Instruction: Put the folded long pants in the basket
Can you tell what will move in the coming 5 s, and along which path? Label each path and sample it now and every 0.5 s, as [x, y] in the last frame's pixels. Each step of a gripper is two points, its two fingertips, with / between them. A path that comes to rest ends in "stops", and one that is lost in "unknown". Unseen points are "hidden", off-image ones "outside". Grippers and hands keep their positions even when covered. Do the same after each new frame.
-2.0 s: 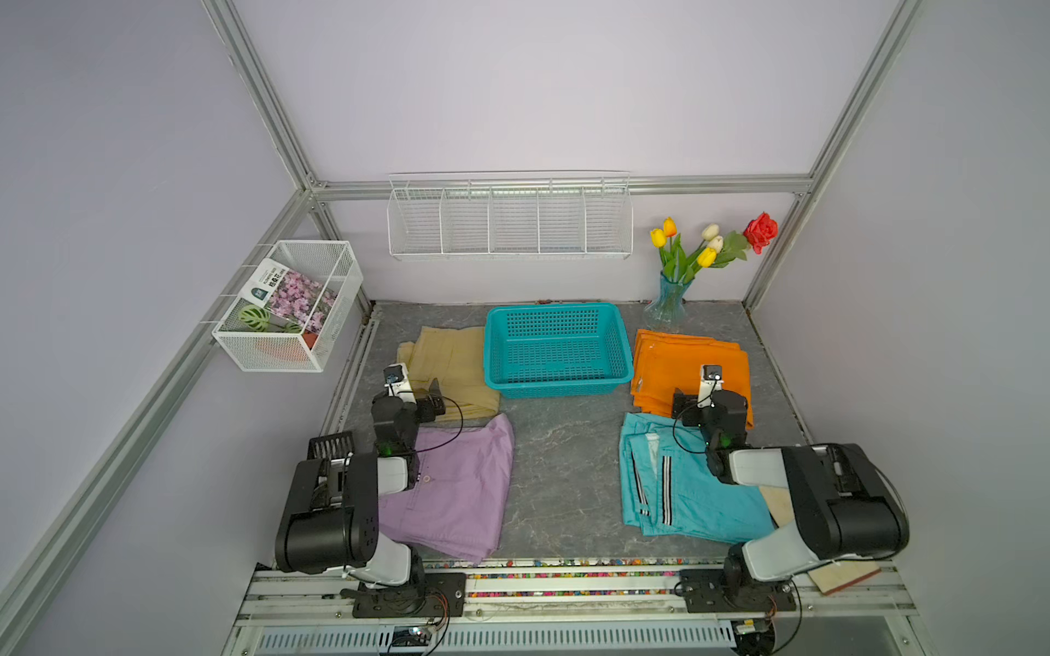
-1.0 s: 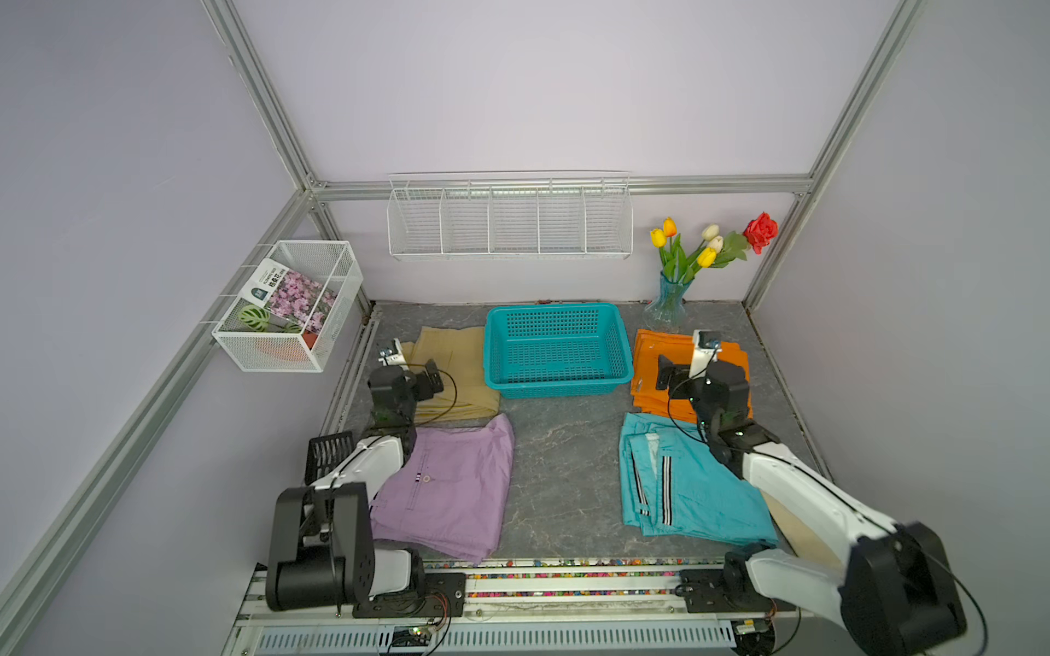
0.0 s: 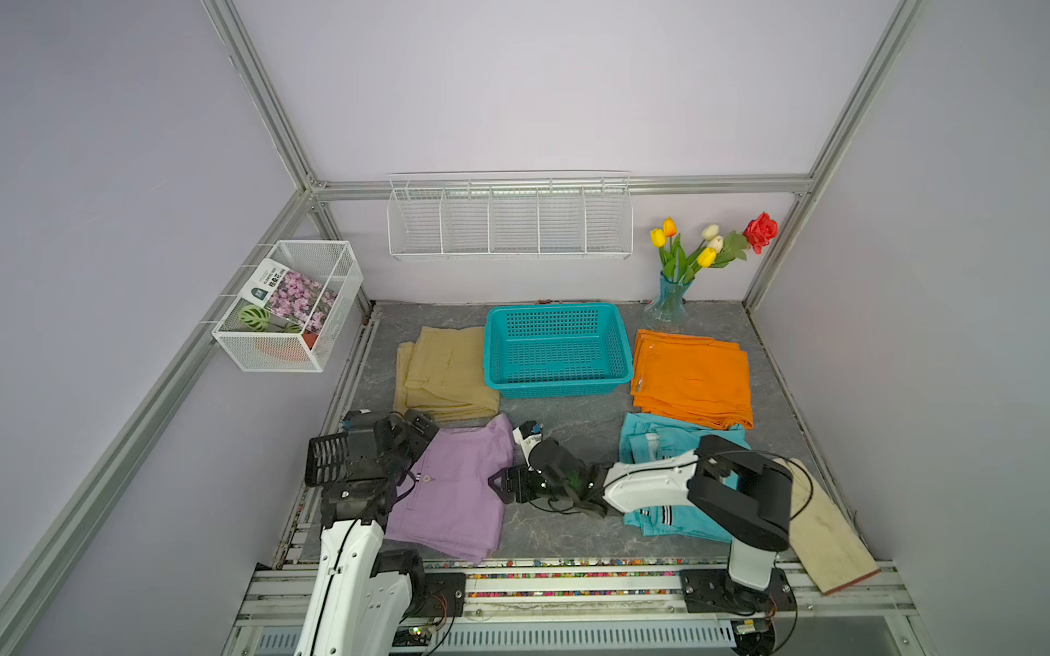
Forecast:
folded purple pants: [445, 487] [446, 489] [509, 479] [528, 479] [527, 476] [528, 469] [527, 458] [523, 440] [521, 430] [493, 442] [500, 455]
robot's left gripper: [406, 452]/[430, 415] [408, 459]/[431, 421] [427, 461]/[450, 425] [438, 480]/[460, 446] [449, 471]/[471, 440] [469, 470]/[486, 445] [497, 466]/[498, 465] [487, 449]/[489, 446] [486, 430]/[488, 427] [475, 440]/[478, 437] [468, 448]/[470, 445]
robot's right gripper: [488, 482]/[516, 475] [497, 483]/[498, 482] [565, 470]/[568, 469] [585, 471]/[587, 470] [579, 459]/[581, 458] [574, 454]/[577, 453] [574, 455]/[576, 454] [568, 442]/[570, 441] [565, 418]/[567, 417] [512, 426]/[515, 424] [524, 449]/[527, 447]

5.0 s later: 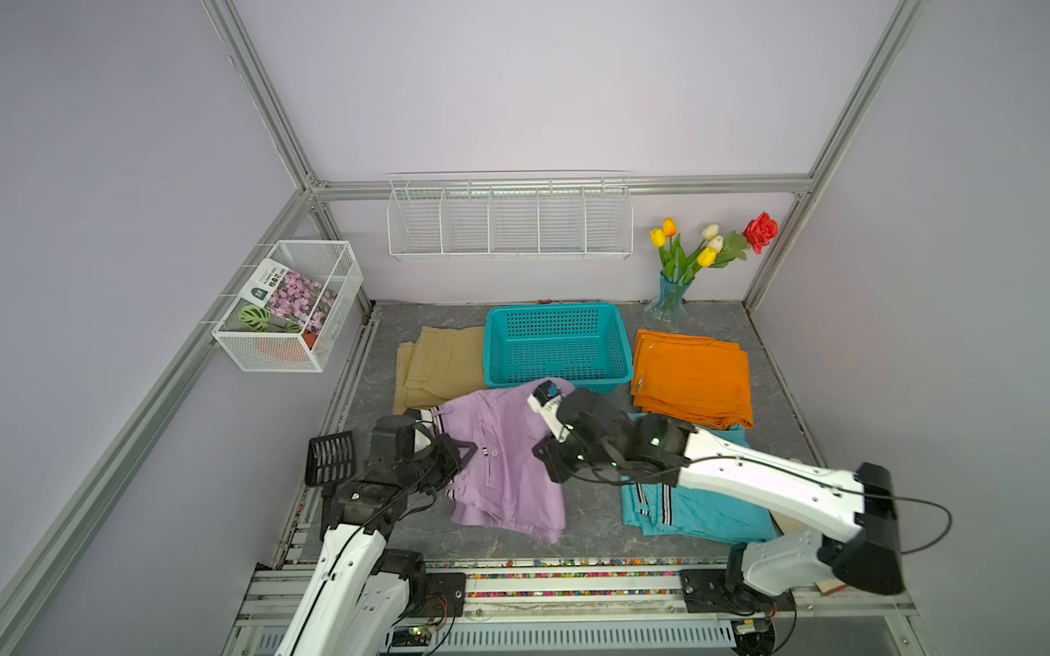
folded purple pants: [504, 456] [548, 473] [568, 479] [574, 480] [574, 479] [591, 482] [584, 450] [567, 389] [553, 332] [557, 340] [562, 364]
teal plastic basket: [558, 349] [558, 349] [558, 349] [558, 349] [558, 349] [558, 349] [558, 349] [558, 349] [558, 349] [558, 353] [556, 372]
robot's left gripper: [471, 451]/[474, 448] [513, 458]/[516, 456] [528, 470]/[537, 463] [527, 476]/[559, 459] [514, 487]/[549, 471] [560, 486]/[572, 481] [562, 480]/[567, 478] [534, 392]/[539, 389] [521, 340]/[526, 337] [527, 346]/[531, 343] [529, 369]/[533, 366]
robot's right gripper: [535, 451]/[537, 449] [602, 470]/[605, 470] [615, 474]/[618, 474] [613, 468]/[616, 468] [611, 466]/[613, 465] [607, 469]/[610, 468] [603, 453]/[605, 453] [583, 373]/[586, 372] [579, 317]/[581, 318] [592, 336]/[595, 337] [599, 362]/[602, 362]

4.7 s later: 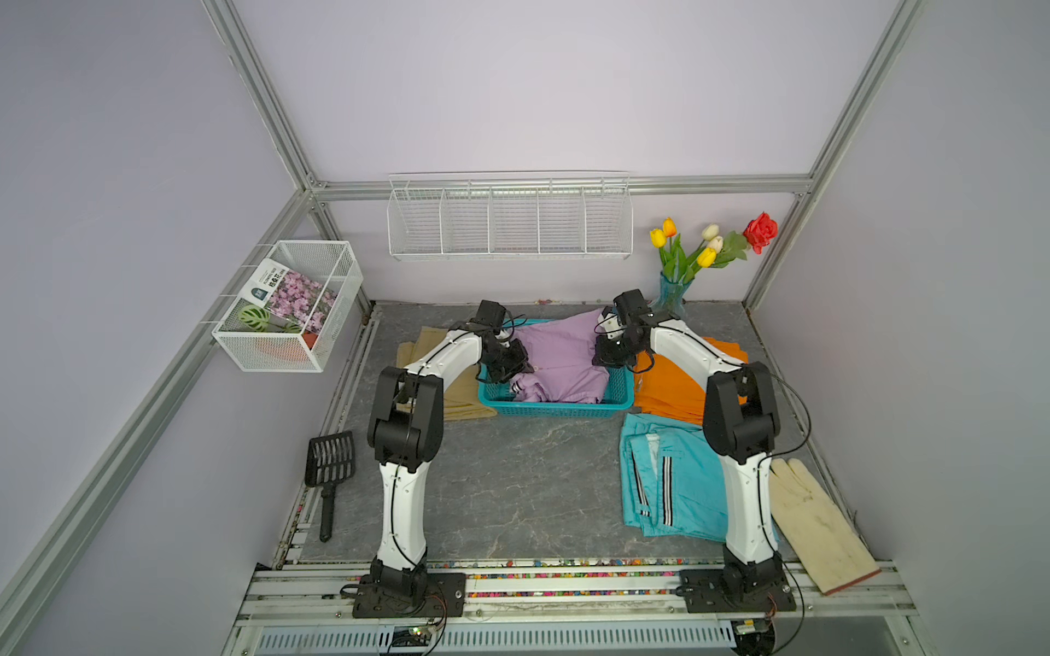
folded purple pants: [559, 359] [564, 369] [567, 370] [575, 377] [577, 386] [578, 386] [586, 378] [597, 370] stops
folded orange pants: [691, 379] [692, 380] [694, 380] [694, 381] [695, 382] [697, 382] [701, 382] [714, 382] stops
teal plastic basket: [556, 367] [556, 376] [559, 374] [563, 376] [564, 382] [568, 382] [578, 376] [592, 371] stops
robot's left gripper: [528, 373]/[532, 370] [534, 375]/[538, 372] [531, 383]/[544, 374] [525, 375]/[545, 361] [497, 362]/[518, 347] [469, 374]/[490, 358] [503, 373]/[504, 372] [515, 378]/[516, 377] [452, 393]/[482, 363] [428, 432]/[449, 397] [436, 419]/[444, 401]
robot's right gripper: [595, 362]/[597, 362] [604, 377]/[606, 377] [606, 379]/[609, 379] [617, 363]/[620, 363] [617, 388]/[620, 388] [602, 401]/[612, 400] [613, 372]/[627, 372] [615, 359]/[635, 359] [611, 333]/[639, 328] [559, 428]/[587, 412] [554, 435]/[583, 420]

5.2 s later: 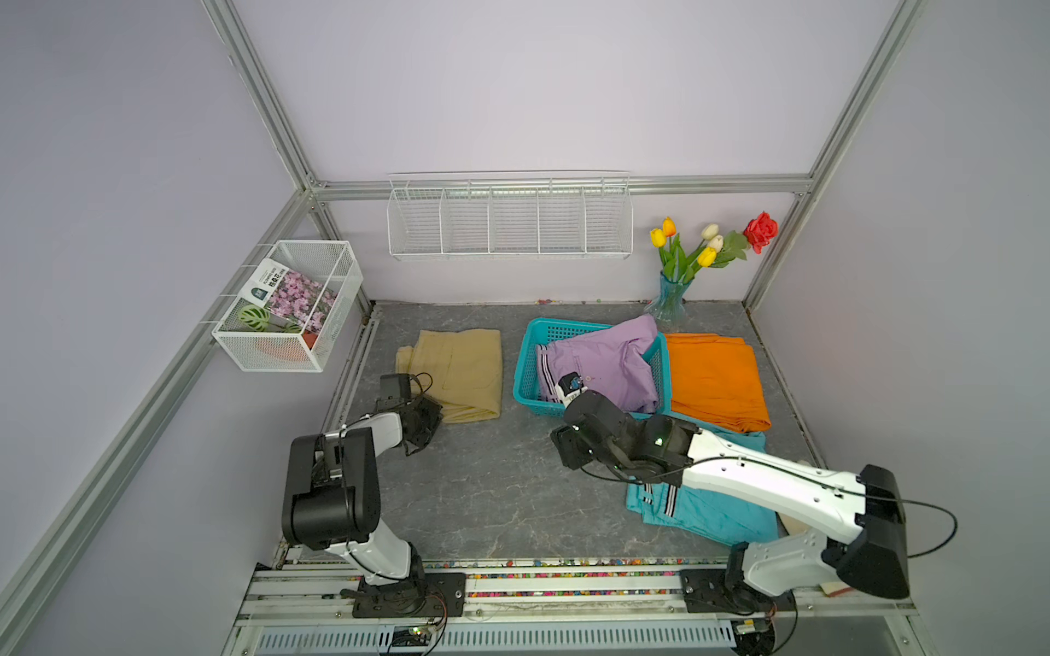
folded khaki pants: [450, 377] [448, 423] [450, 444] [451, 450] [472, 462] [517, 482] [523, 482] [515, 484] [515, 480] [543, 416] [582, 370]
robot's left gripper: [440, 420]/[441, 418] [437, 472]/[437, 471] [444, 506]/[451, 491] [431, 483]/[450, 446] [426, 471]/[448, 434] [445, 479]/[467, 445] [449, 488]/[473, 455] [465, 479]/[485, 453] [476, 468]/[480, 464] [496, 393]/[500, 389] [556, 334]/[561, 329]
robot's right gripper: [552, 437]/[577, 425] [520, 456]/[548, 446] [494, 454]/[524, 446] [477, 433]/[504, 430] [517, 452]/[520, 451] [557, 468]/[561, 467] [564, 471]/[567, 470] [553, 470]/[556, 469] [552, 474]/[555, 473] [574, 417]/[578, 416] [631, 363]/[635, 364]

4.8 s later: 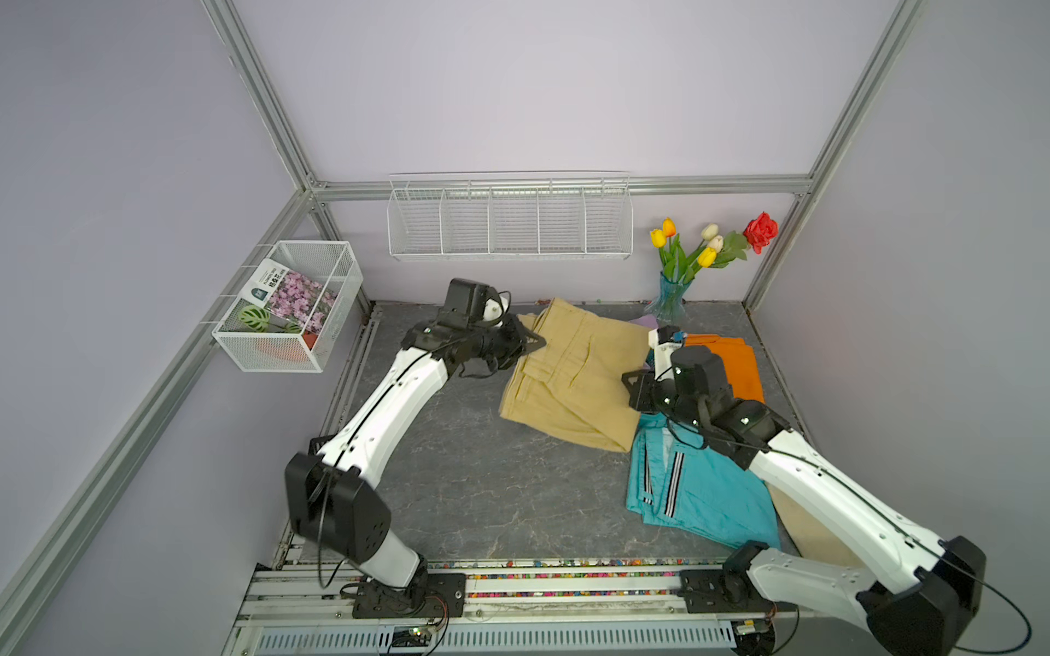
folded purple pants: [600, 366] [600, 366] [577, 360] [537, 351] [515, 347] stops
folded khaki pants: [577, 376] [590, 362] [568, 356] [524, 352] [505, 349] stops
folded turquoise pants: [701, 481] [701, 481] [701, 481] [701, 481] [701, 481] [701, 481] [698, 481] [691, 485] [659, 487] [570, 474] [555, 471]
teal plastic basket: [591, 369] [591, 369] [566, 366] [525, 360] [507, 357] stops
robot's left gripper: [537, 347]/[542, 342] [569, 331]/[573, 327] [555, 353]/[559, 349] [482, 346]/[484, 341] [455, 350]/[478, 321] [532, 396]/[566, 375] [601, 450]/[637, 440] [640, 461]/[662, 455] [605, 470]/[607, 469] [514, 468]/[517, 467] [496, 479]/[499, 478]
robot's right gripper: [623, 377]/[627, 378] [637, 359]/[640, 360] [621, 376]/[625, 376] [551, 356]/[554, 356] [559, 339]/[589, 337] [650, 377]/[696, 376] [693, 411]/[743, 416] [691, 413]/[740, 417] [678, 422]/[724, 427] [636, 438]/[672, 444] [599, 455]/[629, 459]

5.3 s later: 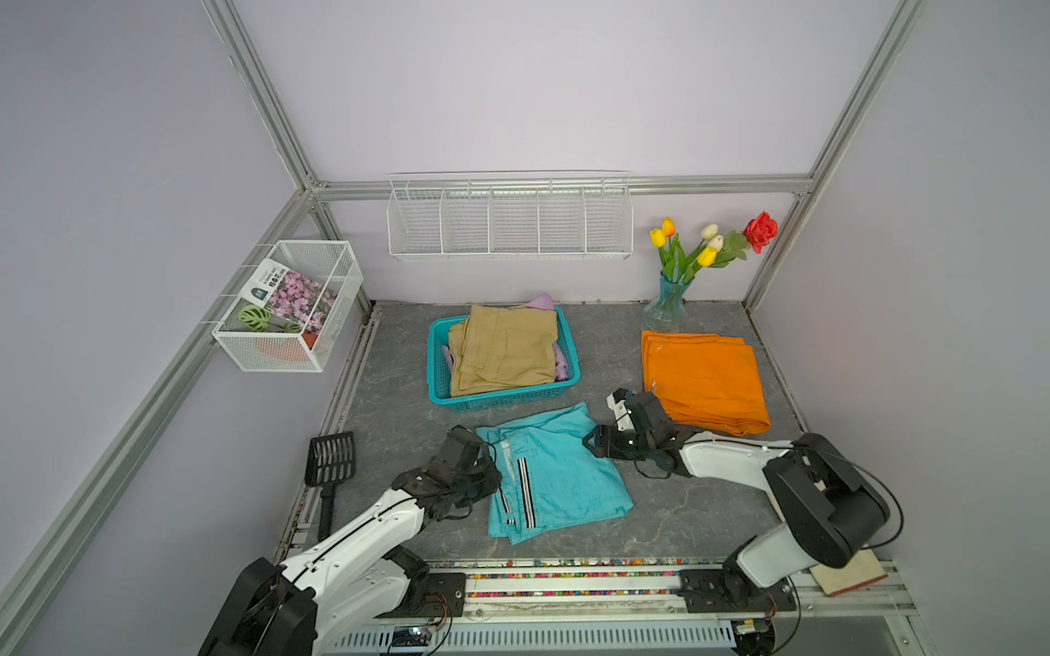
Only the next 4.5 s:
folded turquoise pants: [553, 471] [553, 467] [540, 407] [511, 351] [505, 349] stops
robot's left gripper: [496, 478]/[499, 477] [497, 467]/[499, 466] [495, 377]/[498, 375] [462, 327]/[464, 325] [458, 355]/[460, 353] [455, 365]/[458, 361] [438, 357]/[466, 332] [605, 398]/[636, 393] [632, 393]/[663, 384] [651, 405]/[680, 394]
robot's right gripper: [583, 442]/[605, 445] [587, 441]/[589, 441] [582, 369]/[585, 369] [544, 319]/[547, 319] [546, 342]/[548, 342] [542, 345]/[549, 345] [568, 343]/[599, 338] [690, 398]/[734, 407] [702, 398]/[749, 409] [699, 401]/[745, 409]

